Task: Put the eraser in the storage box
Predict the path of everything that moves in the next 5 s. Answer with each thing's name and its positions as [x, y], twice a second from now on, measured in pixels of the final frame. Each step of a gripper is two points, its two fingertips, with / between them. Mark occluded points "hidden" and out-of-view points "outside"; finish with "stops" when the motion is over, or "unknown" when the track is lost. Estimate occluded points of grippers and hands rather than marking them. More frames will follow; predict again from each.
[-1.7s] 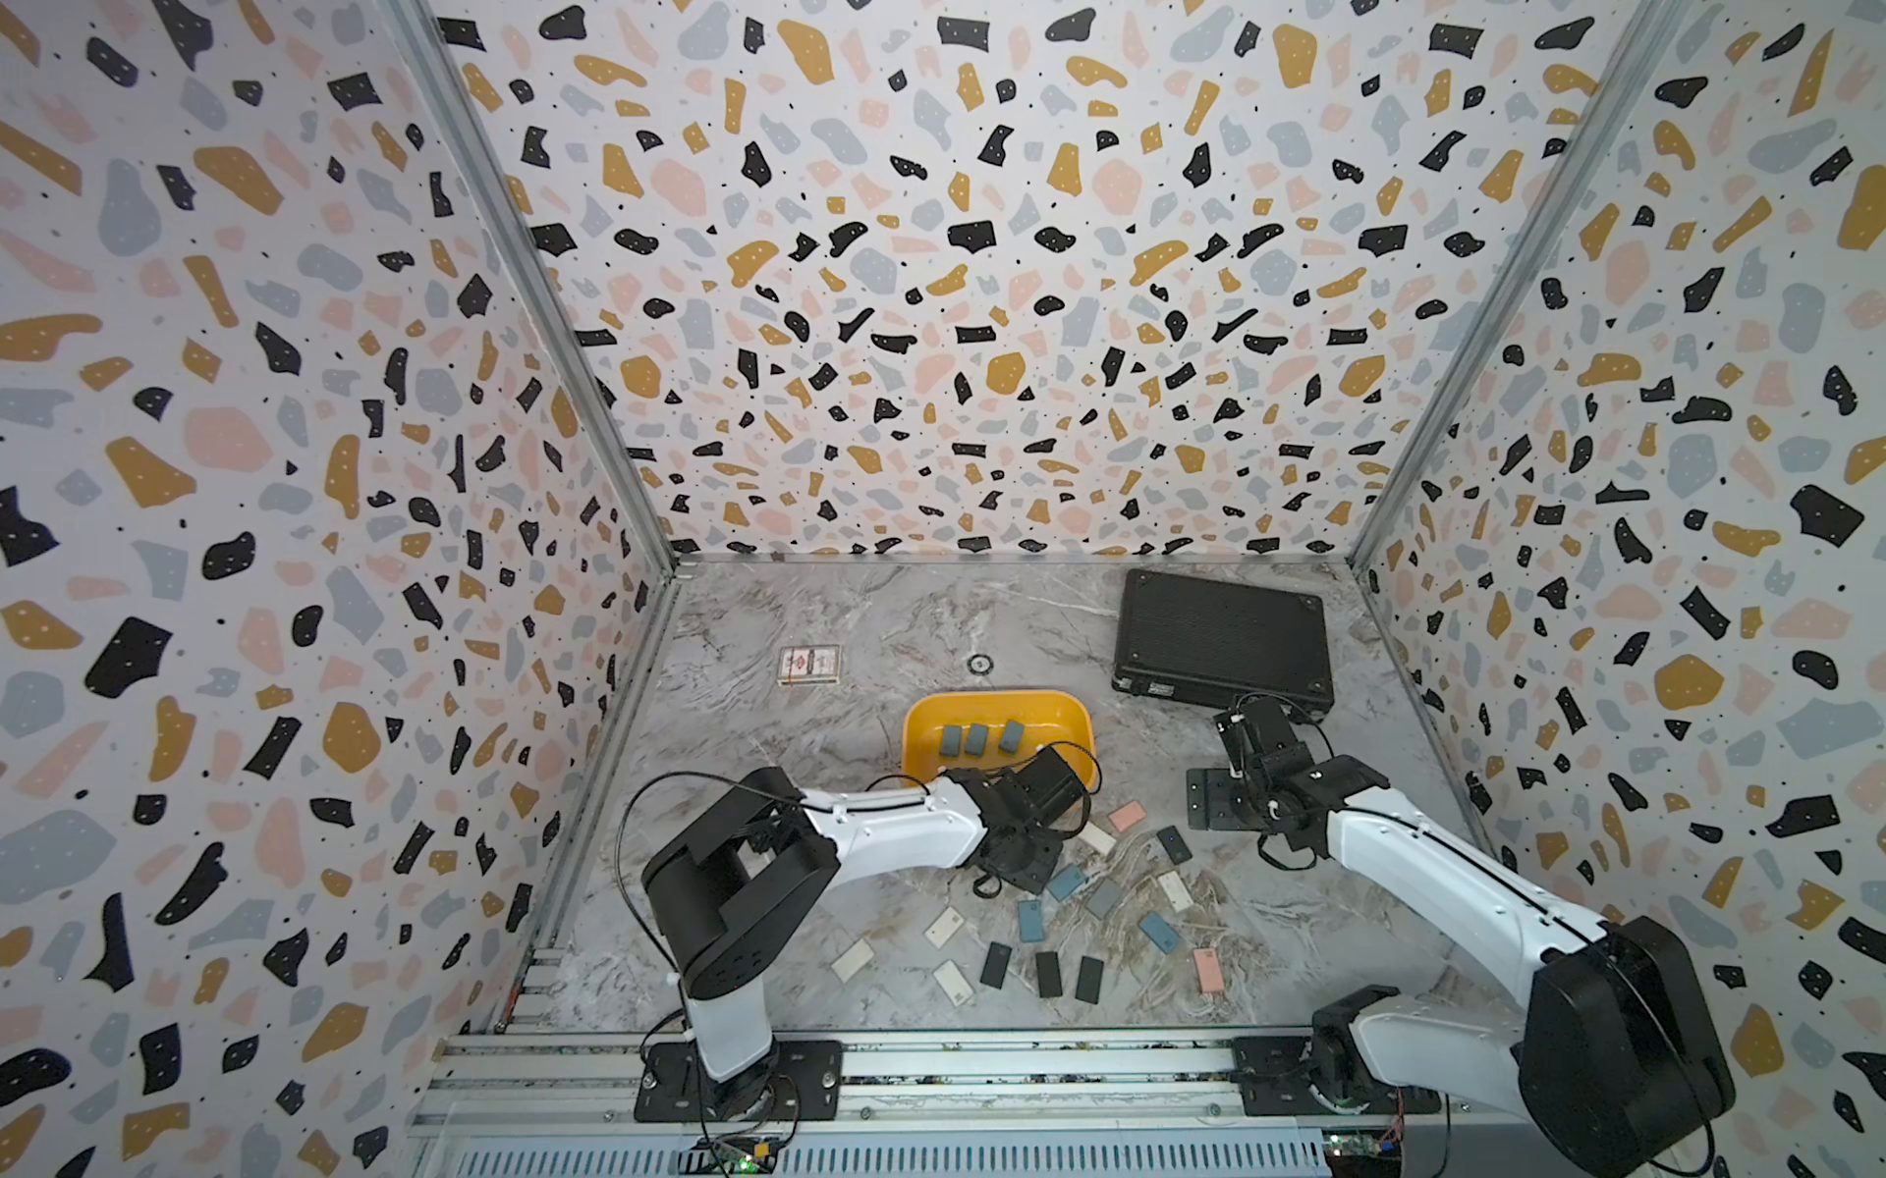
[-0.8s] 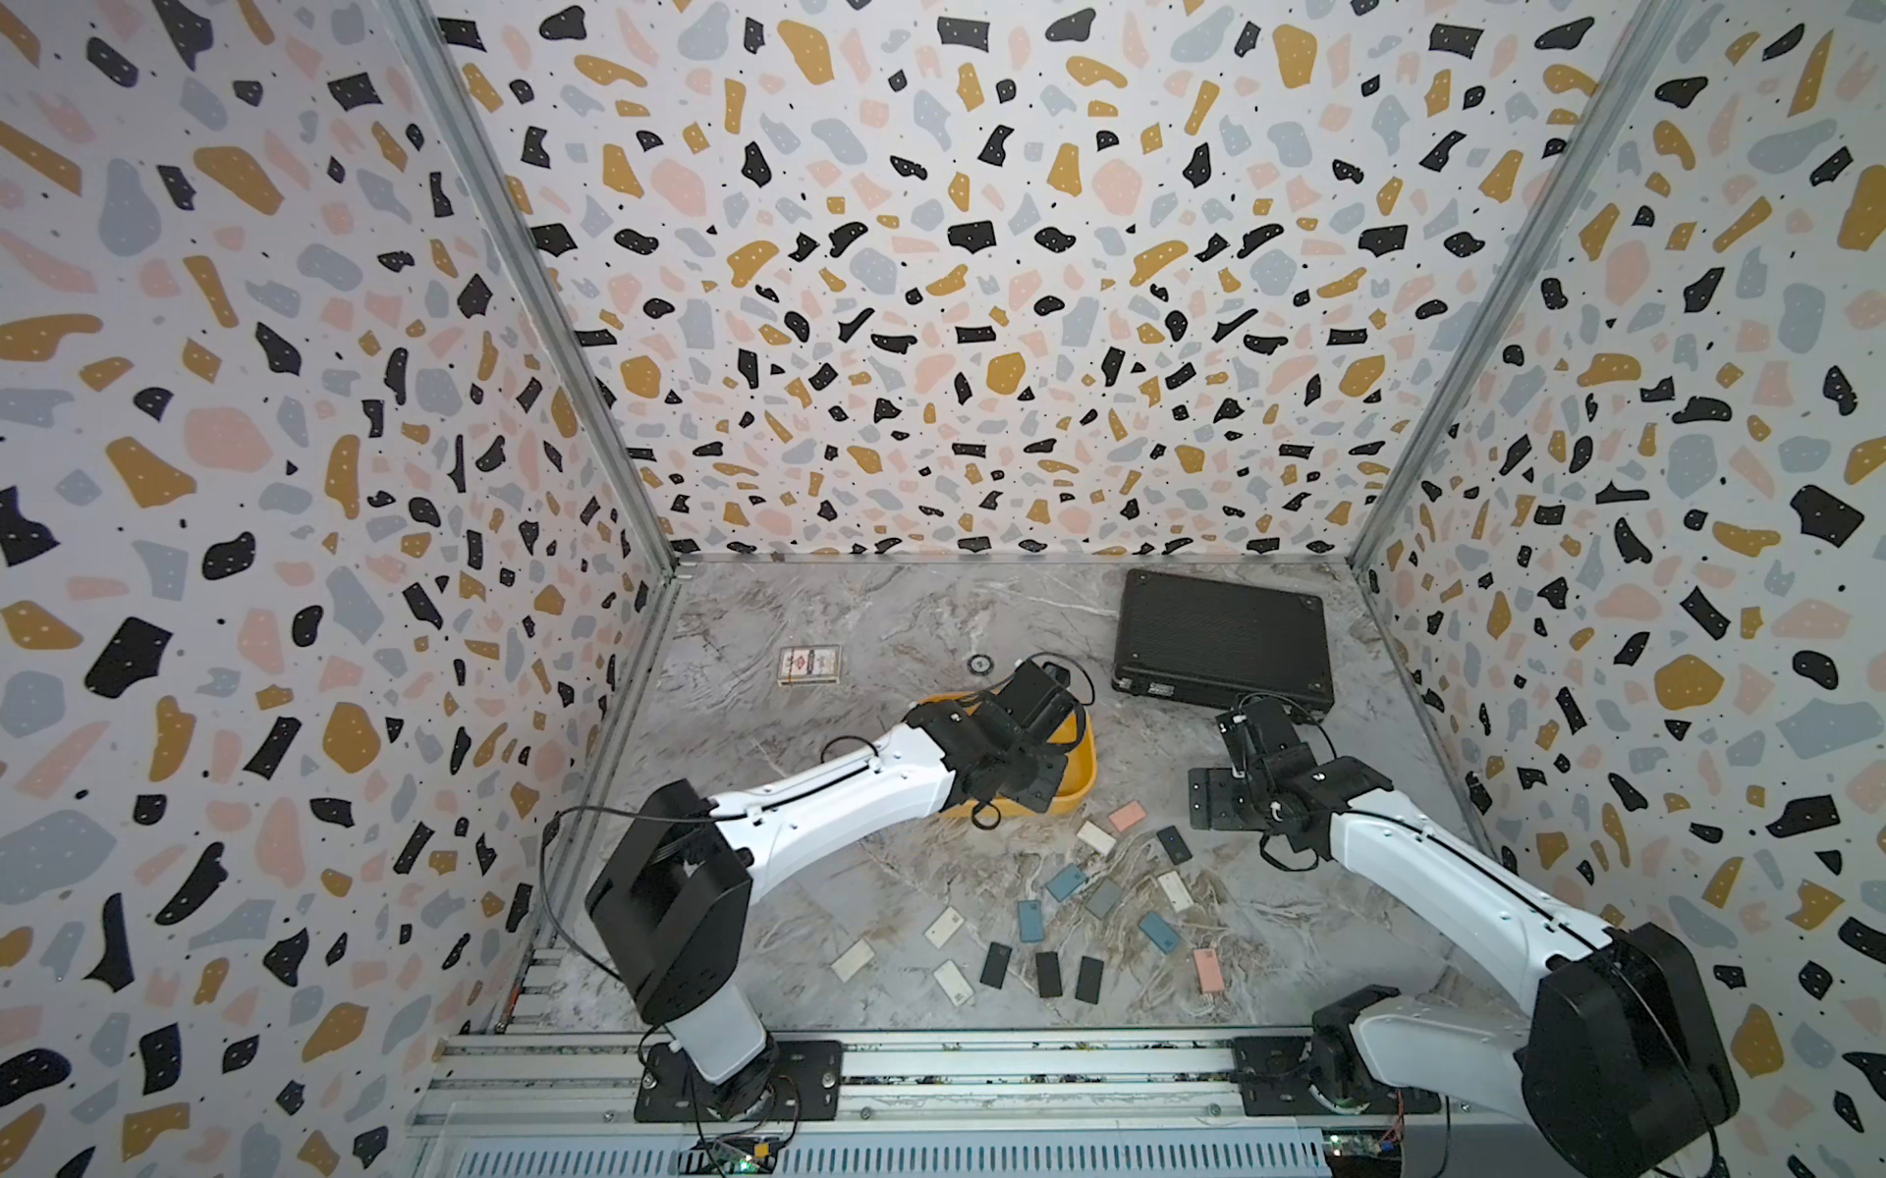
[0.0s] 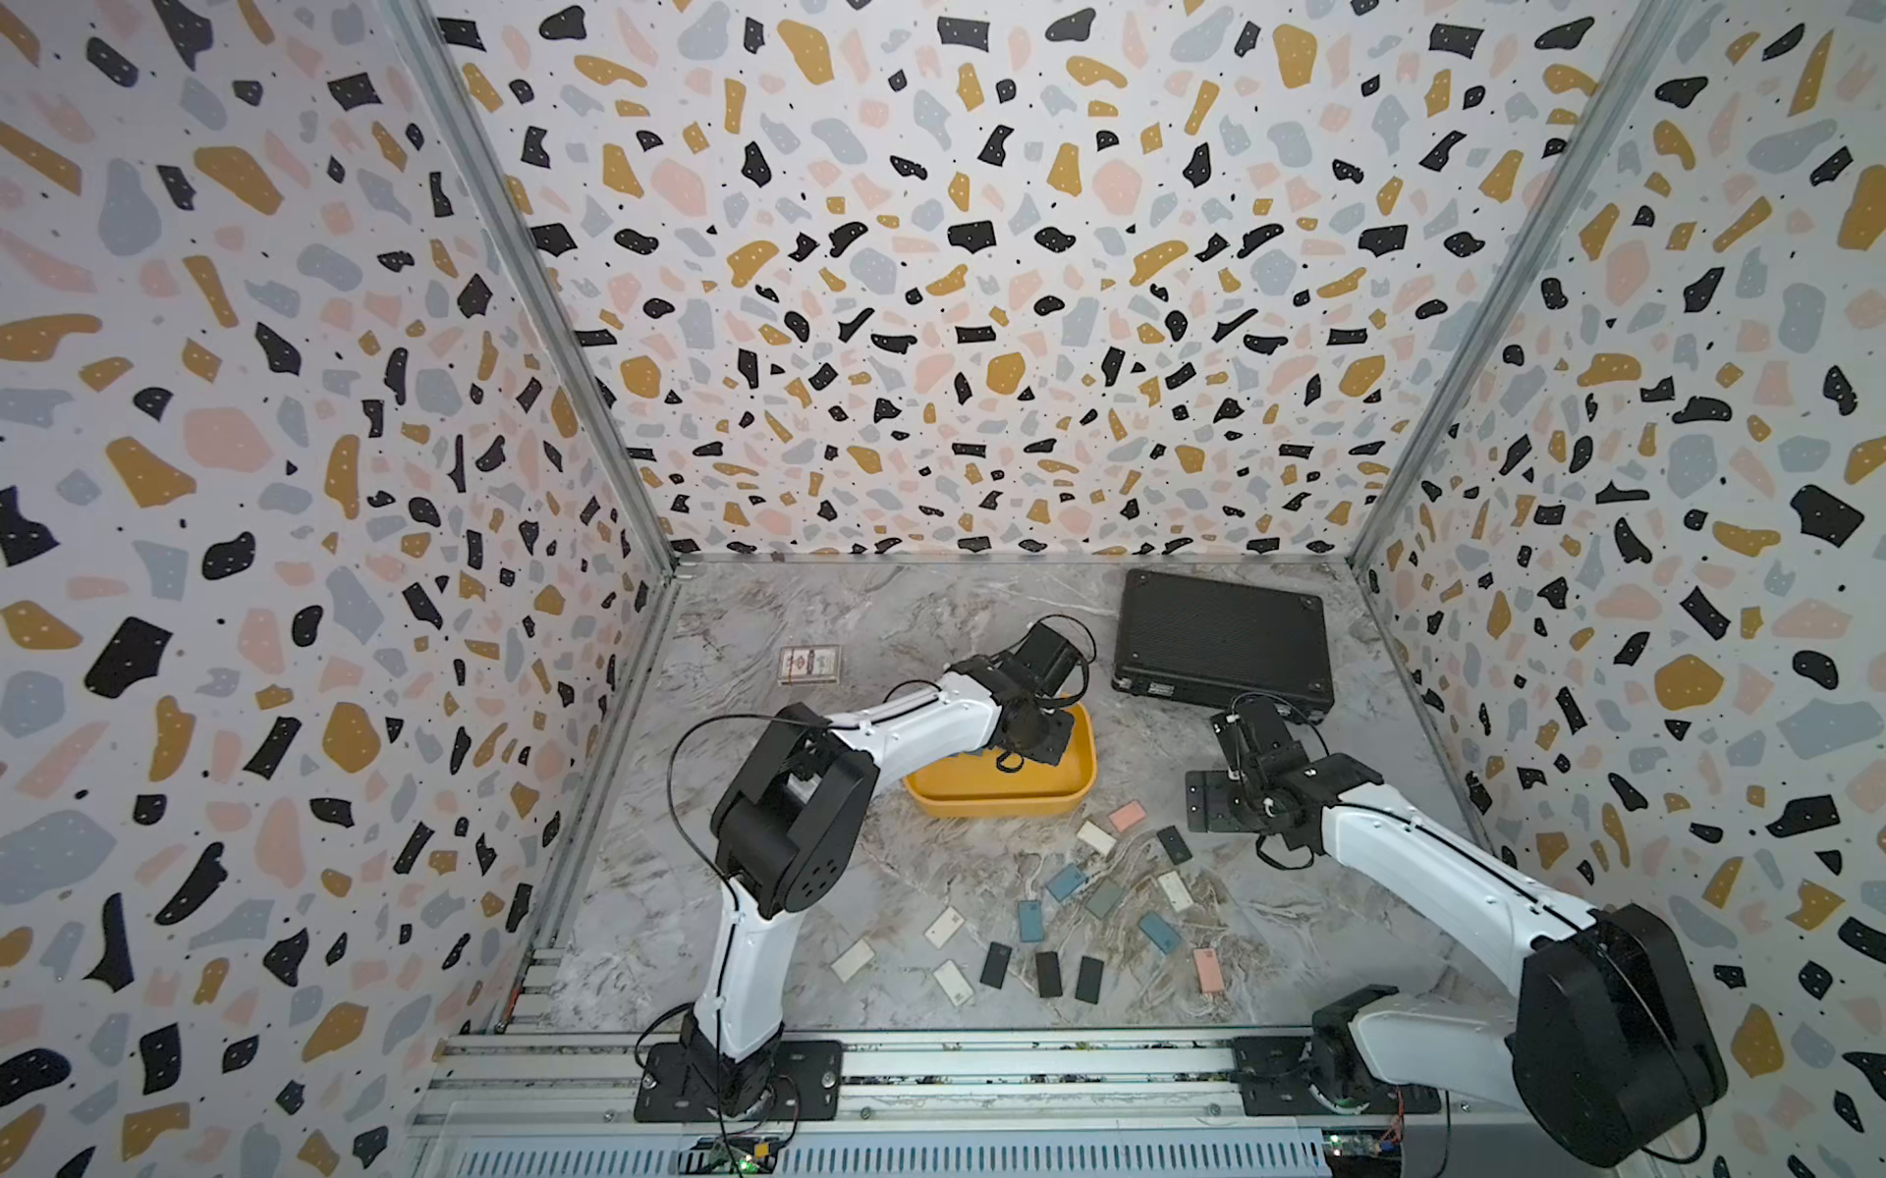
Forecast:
left gripper: [1058, 745]/[1046, 757] [1058, 743]/[1046, 754] [1060, 739]/[1047, 757] [1070, 703]/[1055, 740] [1048, 657]/[1037, 710] [973, 659]/[968, 717] [937, 663]/[938, 722] [928, 664]/[931, 723] [926, 665]/[929, 724] [923, 663]/[926, 722] [890, 632]/[899, 687]
right gripper: [1188, 828]/[1188, 772] [1185, 828]/[1185, 774] [1185, 829]/[1183, 776] [1180, 841]/[1176, 788] [1170, 860]/[1163, 807] [1163, 867]/[1154, 814] [1158, 865]/[1152, 819] [1160, 858]/[1154, 829] [1160, 833]/[1154, 813] [1159, 799]/[1153, 778] [1124, 758]/[1116, 739]

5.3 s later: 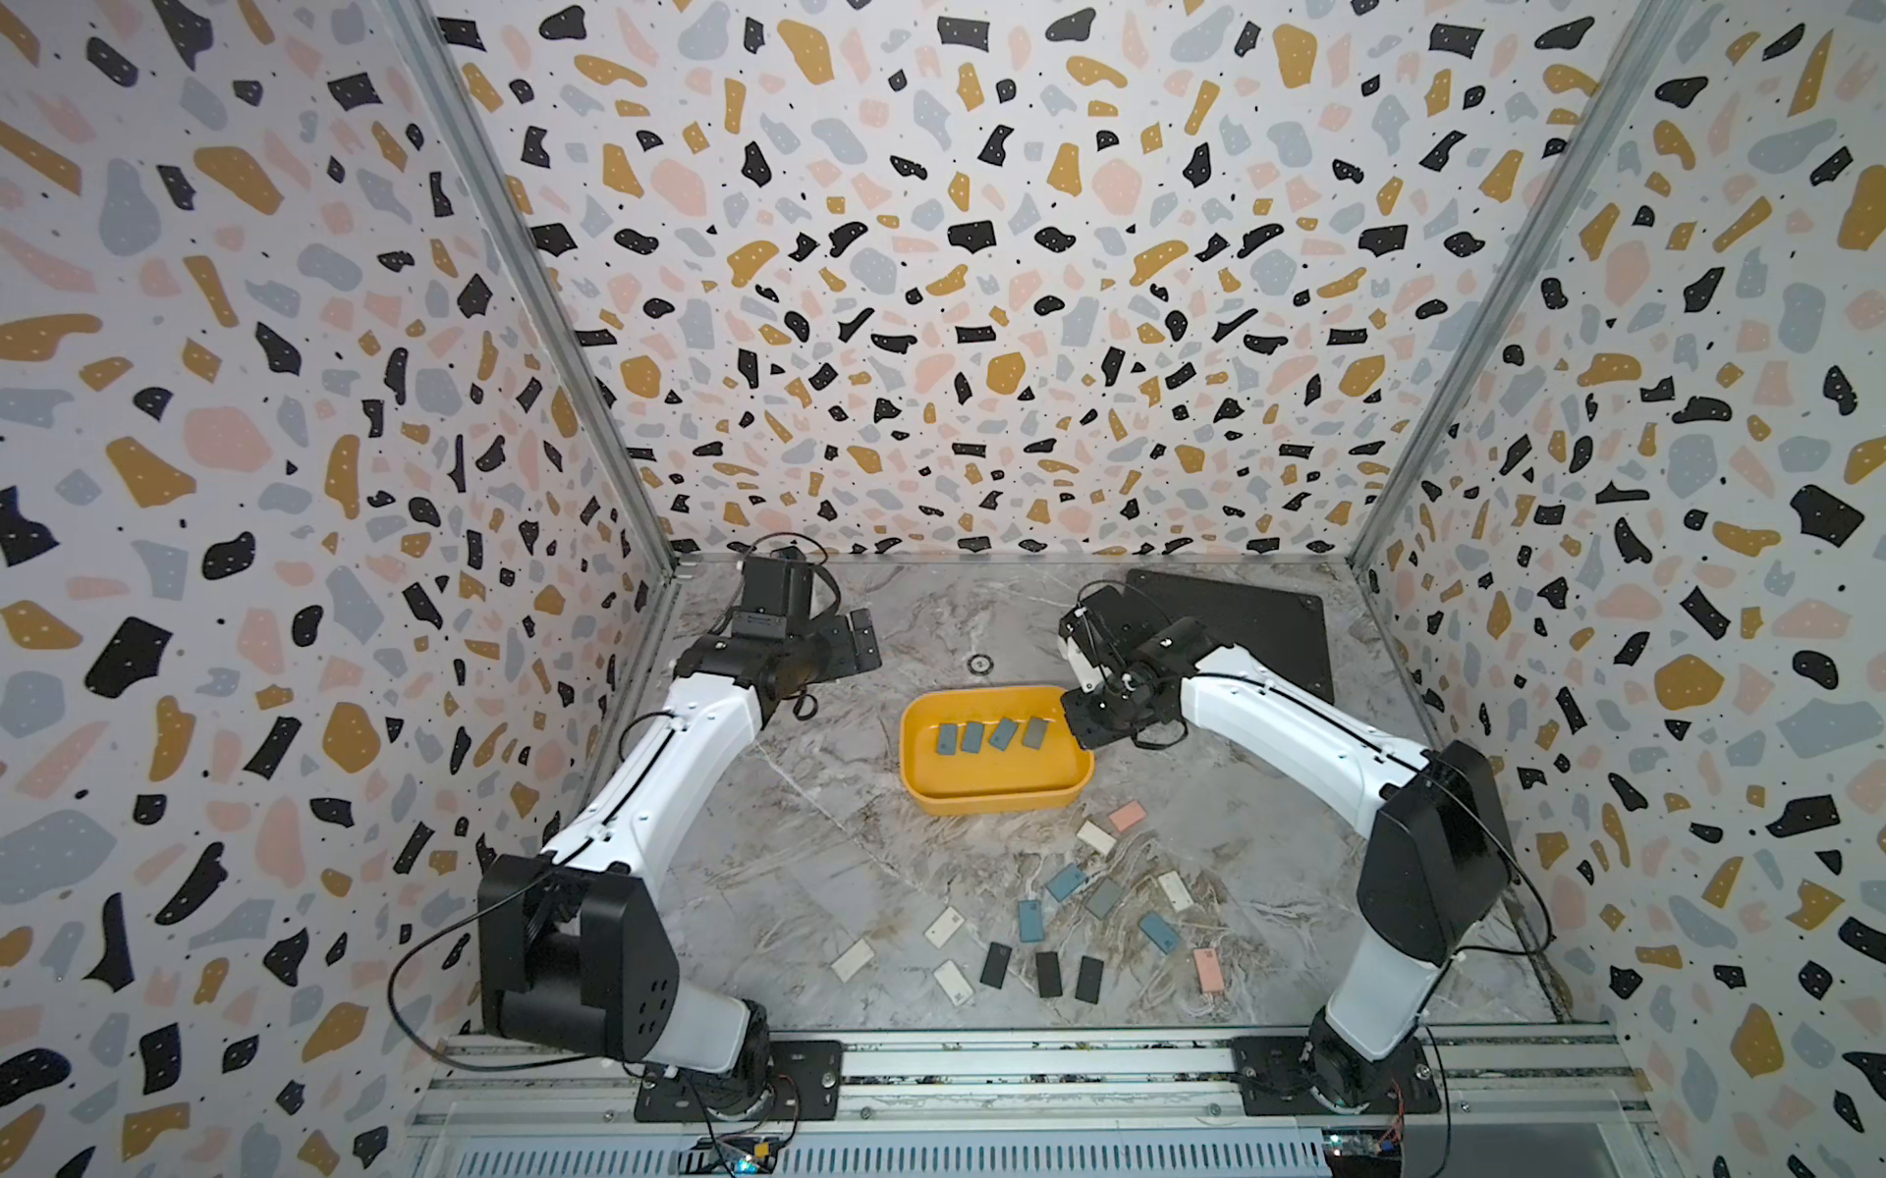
right gripper: [1081, 742]/[1070, 724] [1052, 754]/[1037, 739] [1049, 767]/[1034, 753] [1046, 775]/[1031, 760] [1046, 777]/[1031, 763] [1043, 783]/[1017, 751] [1087, 777]/[1067, 736] [1097, 831]/[1070, 793] [1100, 863]/[1071, 830] stops

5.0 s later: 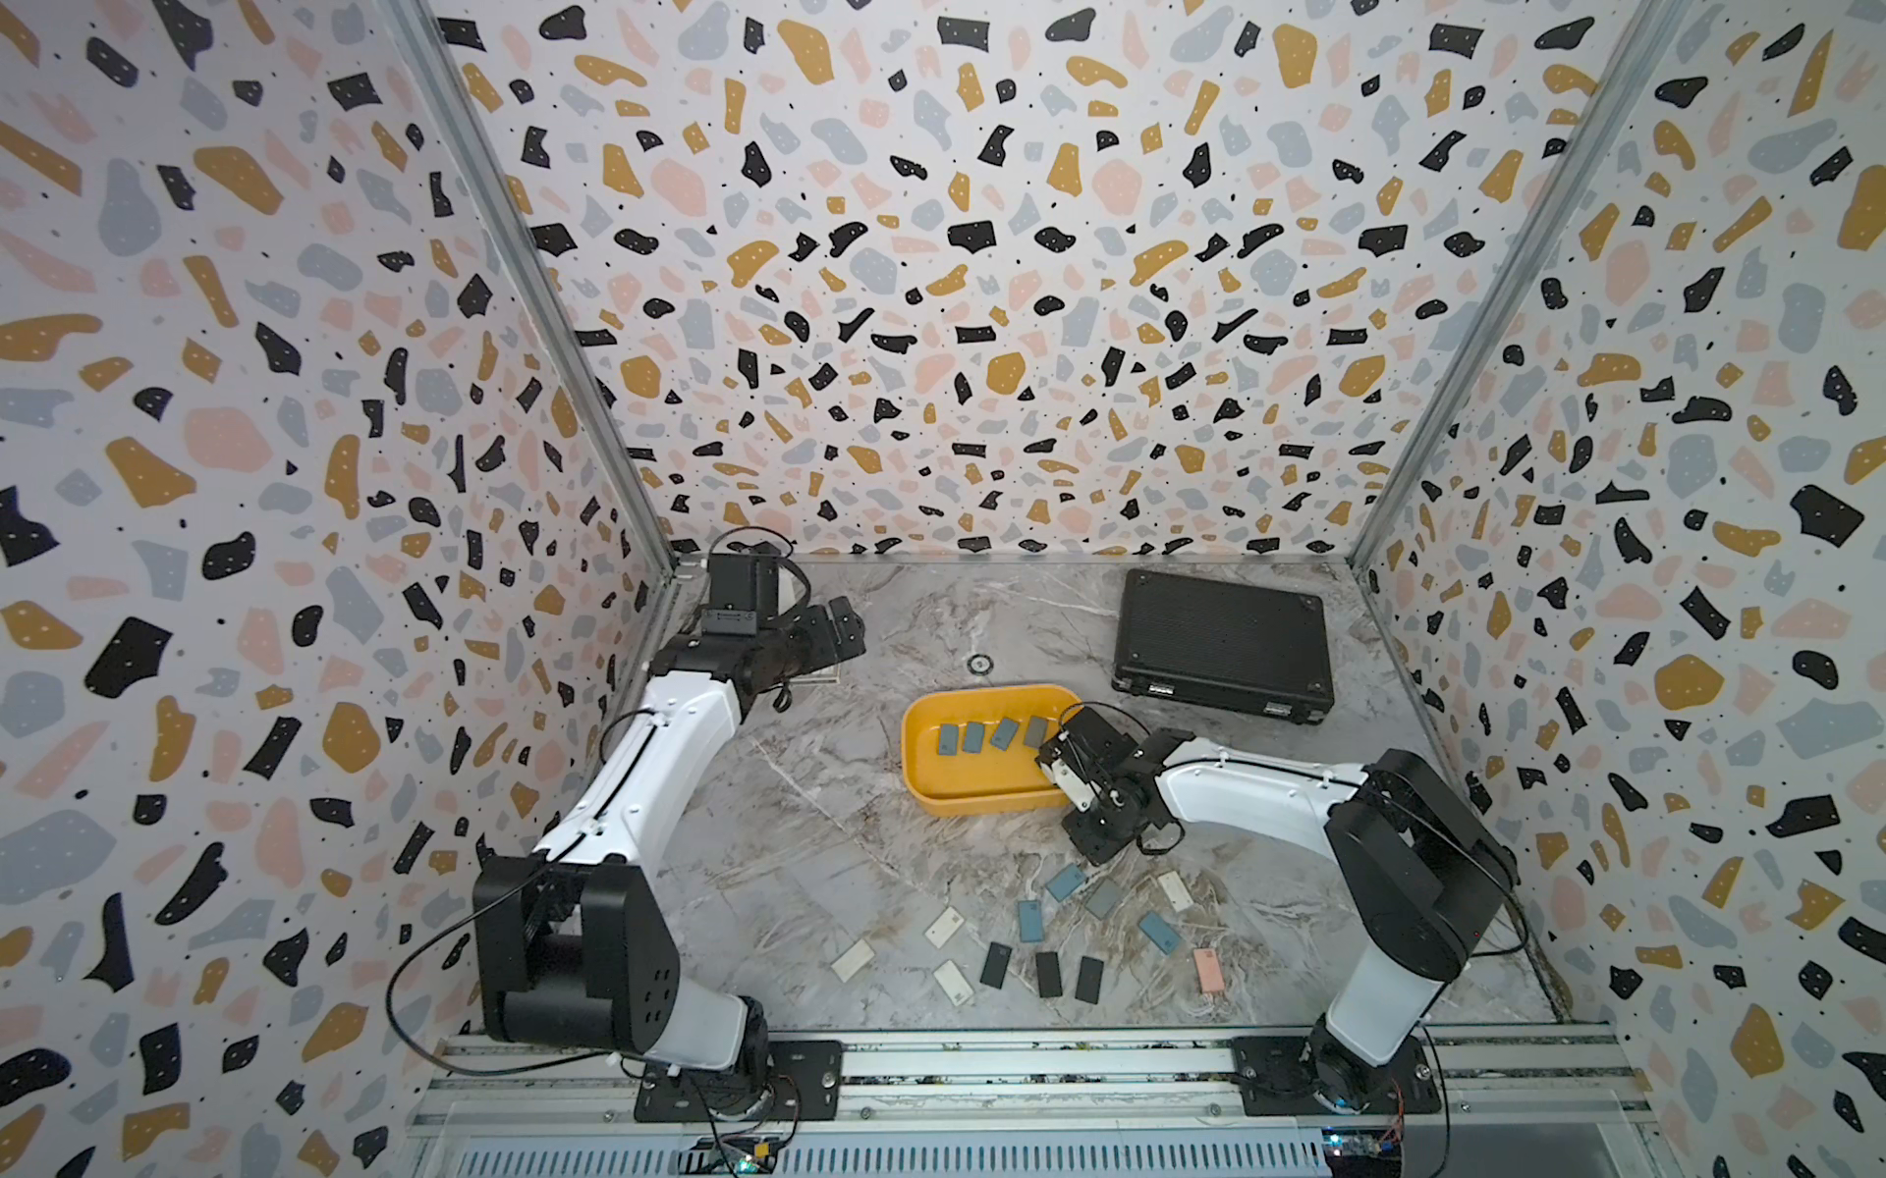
right gripper: [1096, 857]/[1079, 839] [1105, 845]/[1087, 828] [1102, 789]/[1087, 772] [1058, 752]/[1043, 737] [1030, 747]/[1015, 733] [1021, 767]/[1006, 752] [1016, 777]/[1001, 763] [1016, 784]/[992, 759] [1028, 764]/[999, 727] [1095, 786]/[1079, 738] [1126, 819]/[1117, 766]

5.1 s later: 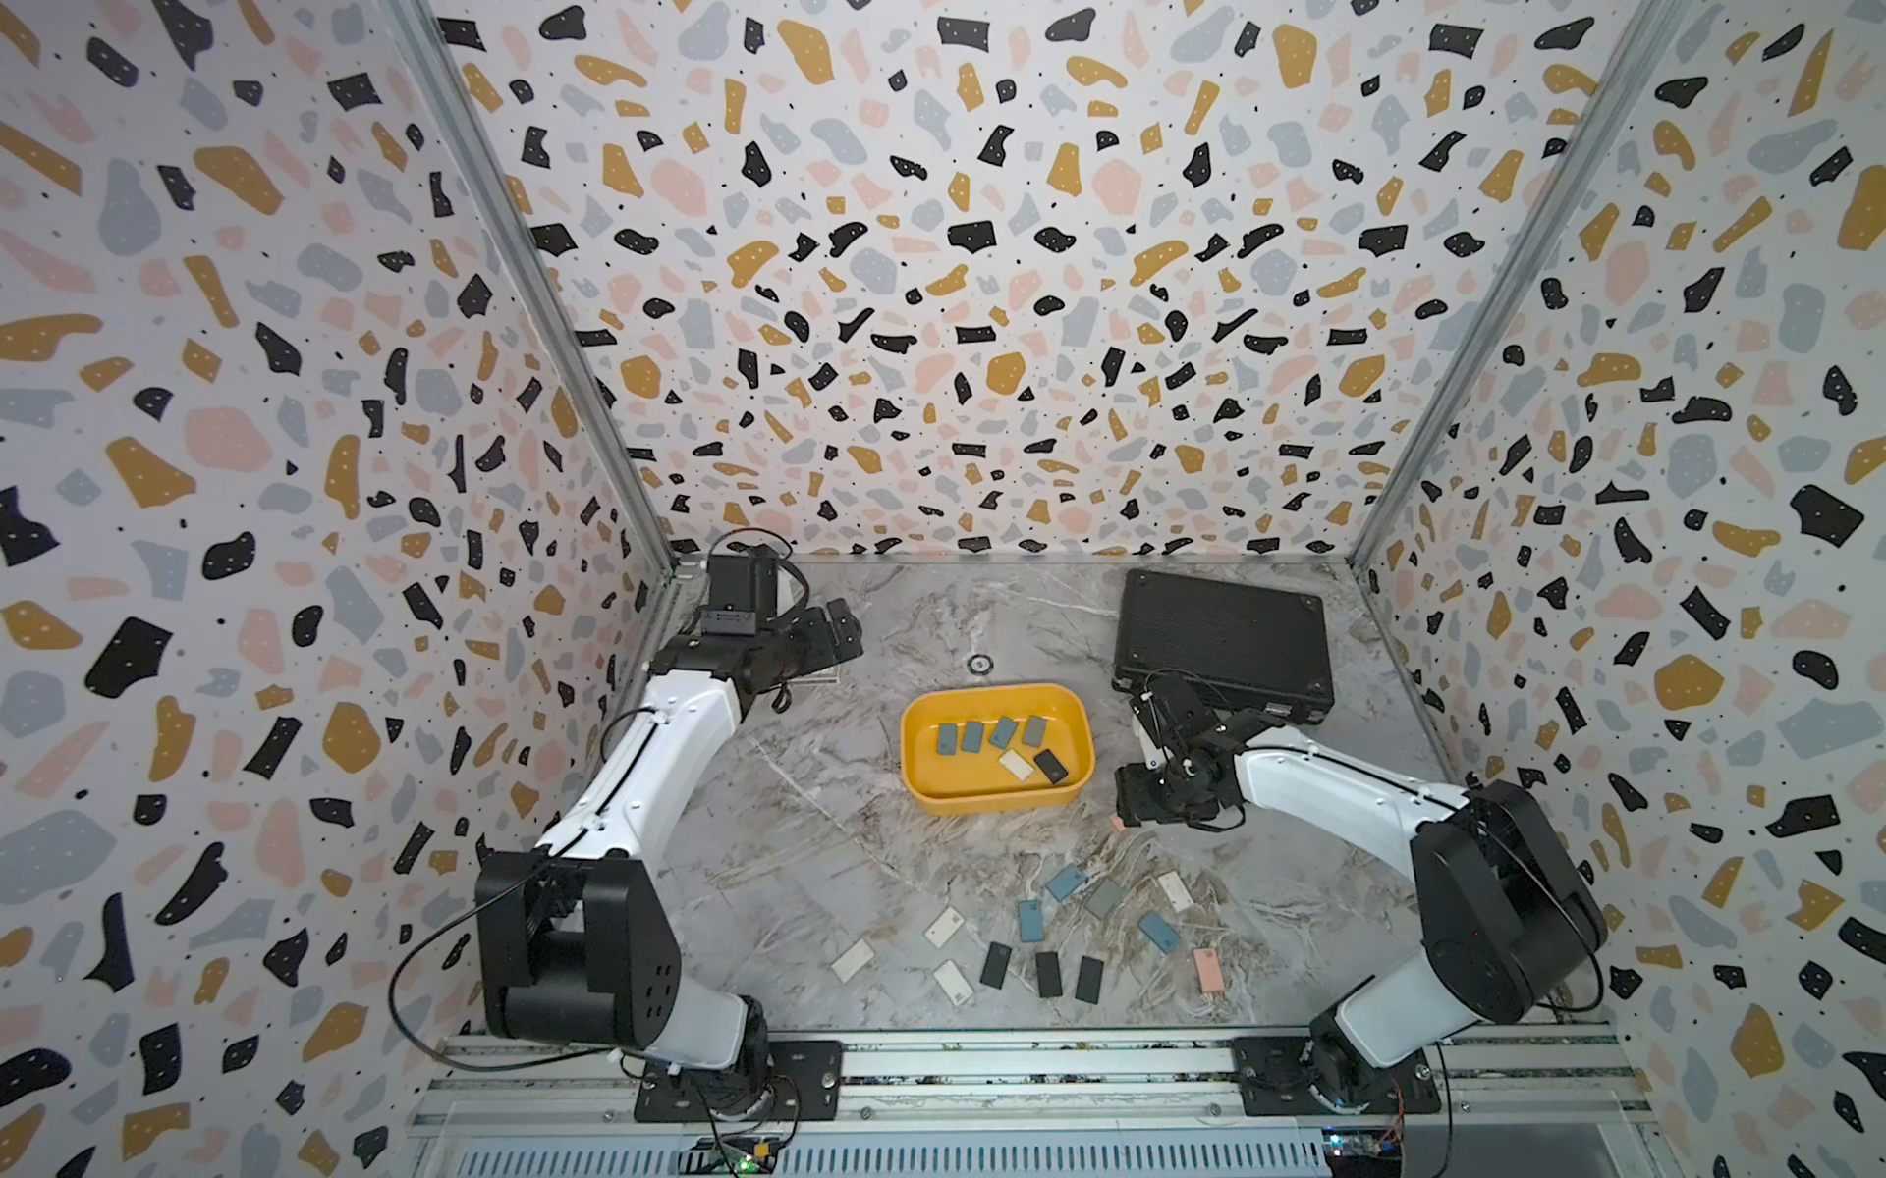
right gripper: [1126, 825]/[1117, 772] [1115, 827]/[1106, 779] [1102, 825]/[1093, 785] [1100, 838]/[1083, 802] [1100, 843]/[1080, 810] [1102, 847]/[1079, 816] [1102, 845]/[1081, 821] [1099, 837]/[1082, 819] [1101, 836]/[1084, 819] [1092, 795]/[1077, 777] [1032, 753]/[1017, 738]

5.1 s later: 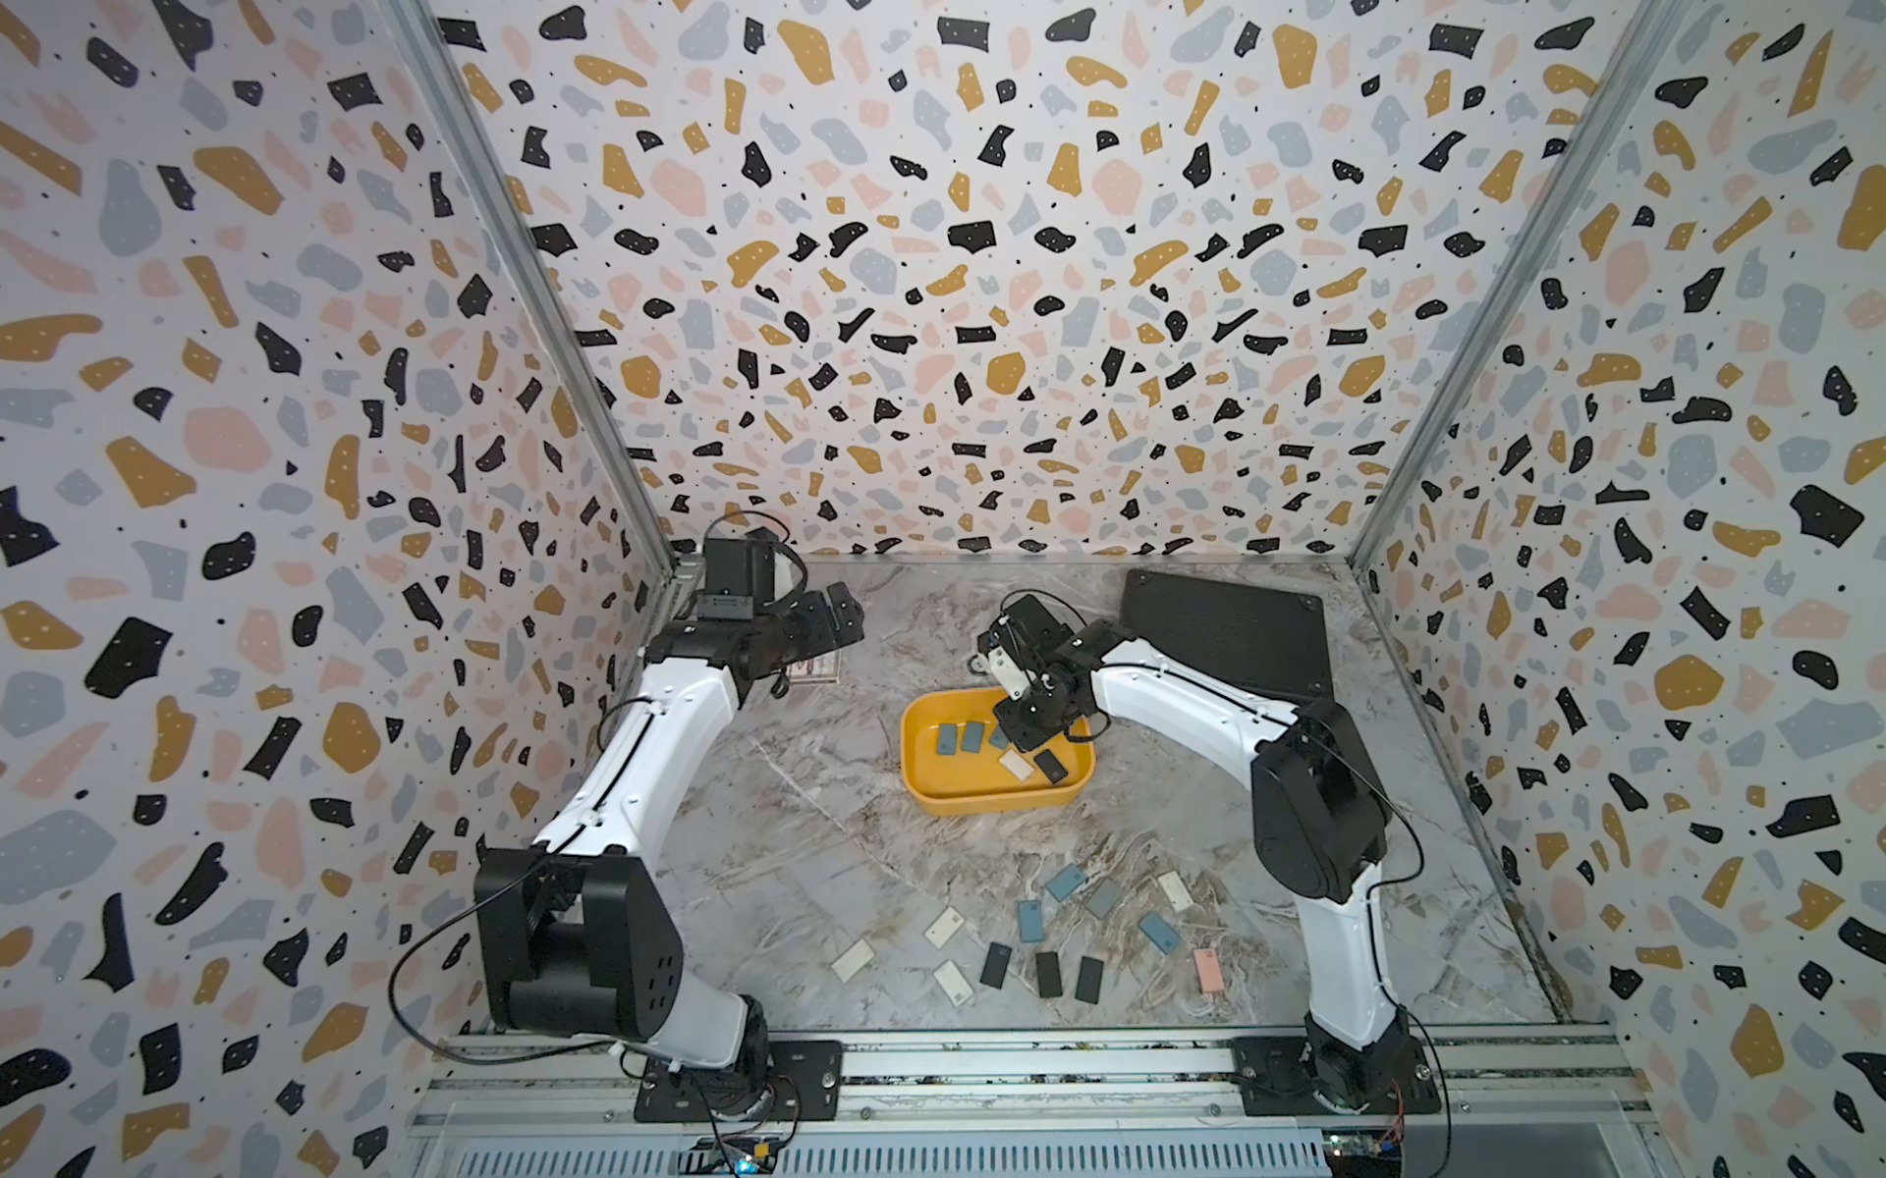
right gripper: [1023, 748]/[1008, 733] [985, 747]/[970, 732] [947, 745]/[933, 731] [945, 749]/[924, 727] [970, 754]/[946, 725] [996, 760]/[968, 723] [1047, 786]/[1019, 741] [1137, 843]/[1113, 791] [1162, 897]/[1144, 847] [1163, 906]/[1145, 863] [1164, 904]/[1150, 876]

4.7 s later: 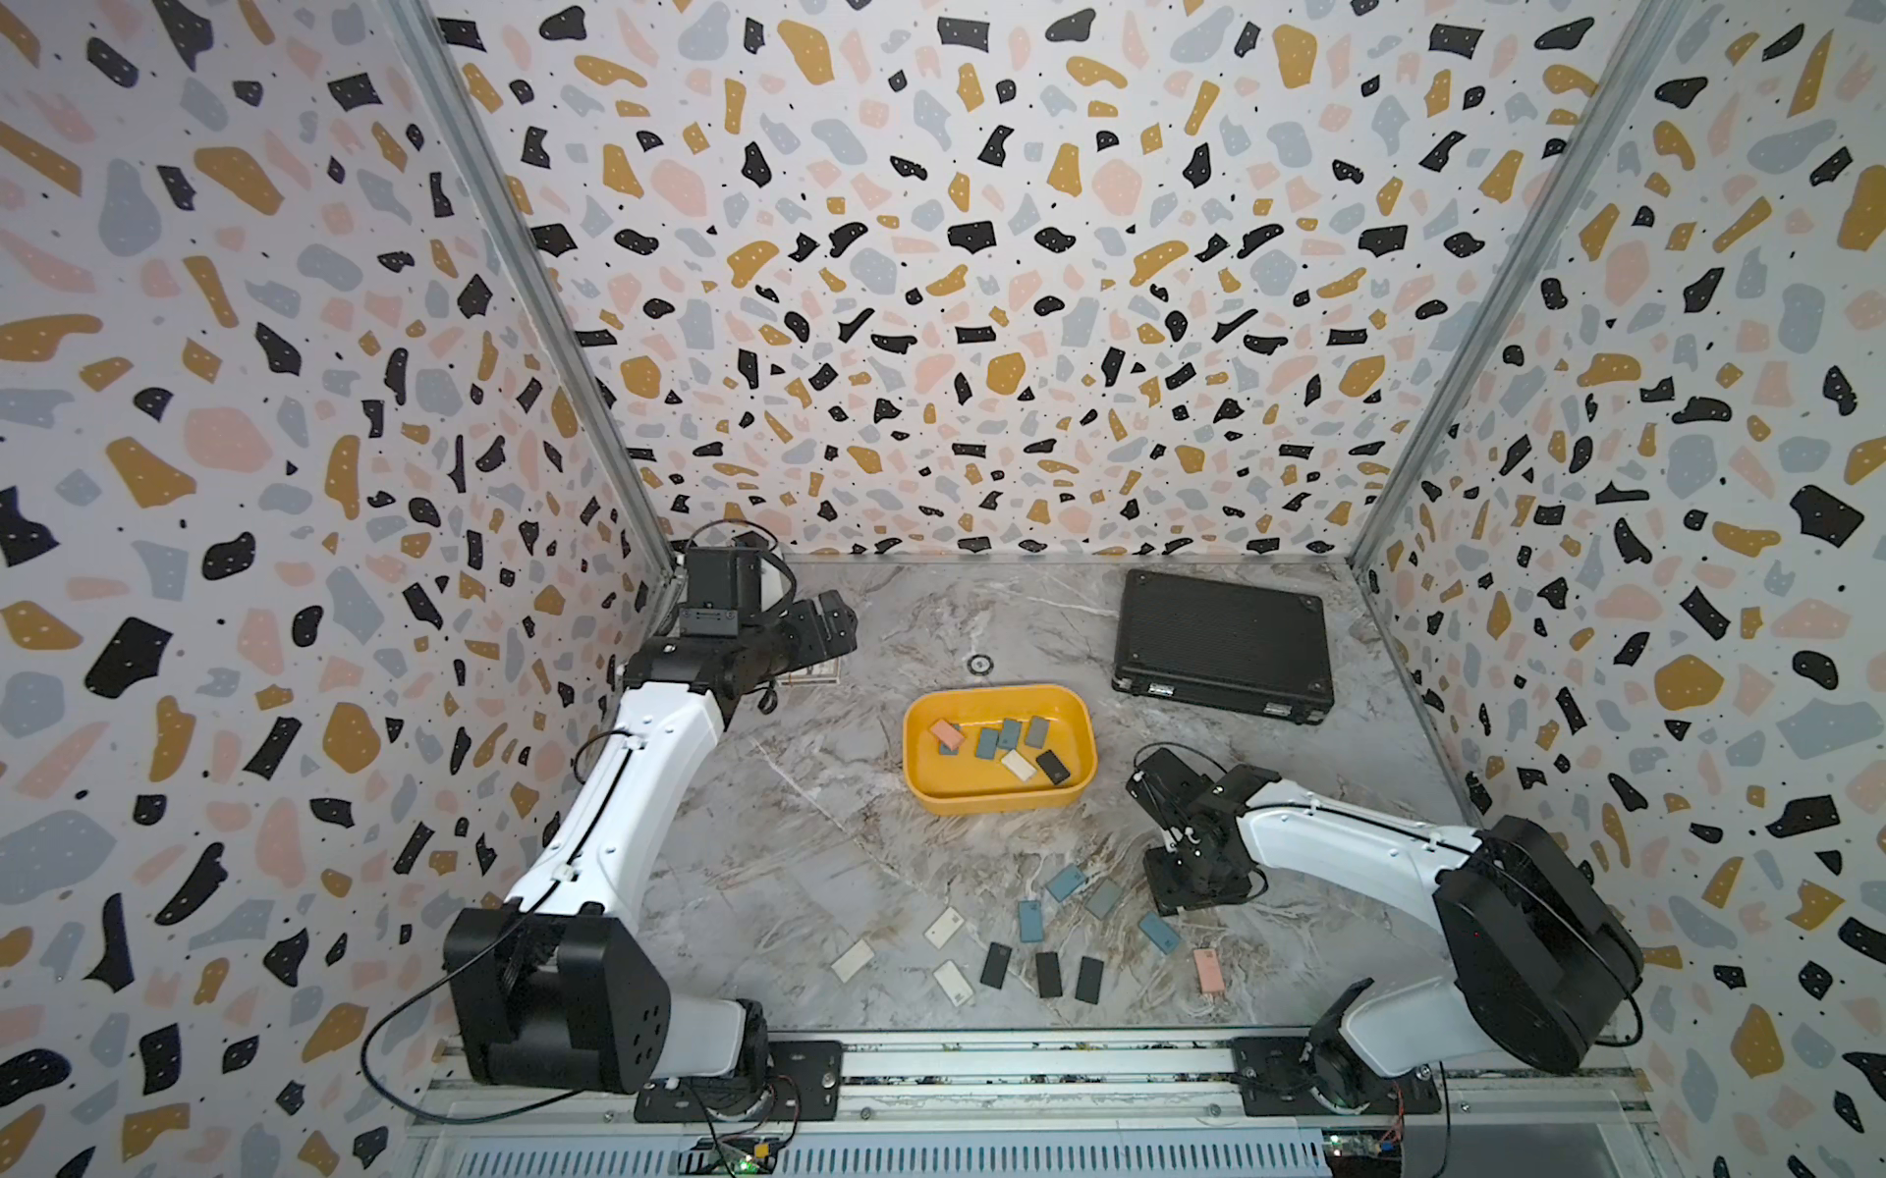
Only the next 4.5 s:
right gripper: [1164, 907]/[1146, 869] [1164, 901]/[1152, 881] [1107, 811]/[1095, 792] [1049, 737]/[1036, 719] [998, 729]/[983, 711] [991, 734]/[976, 717] [984, 740]/[969, 723] [978, 750]/[958, 723] [1047, 775]/[1020, 735] [1139, 877]/[1110, 826]

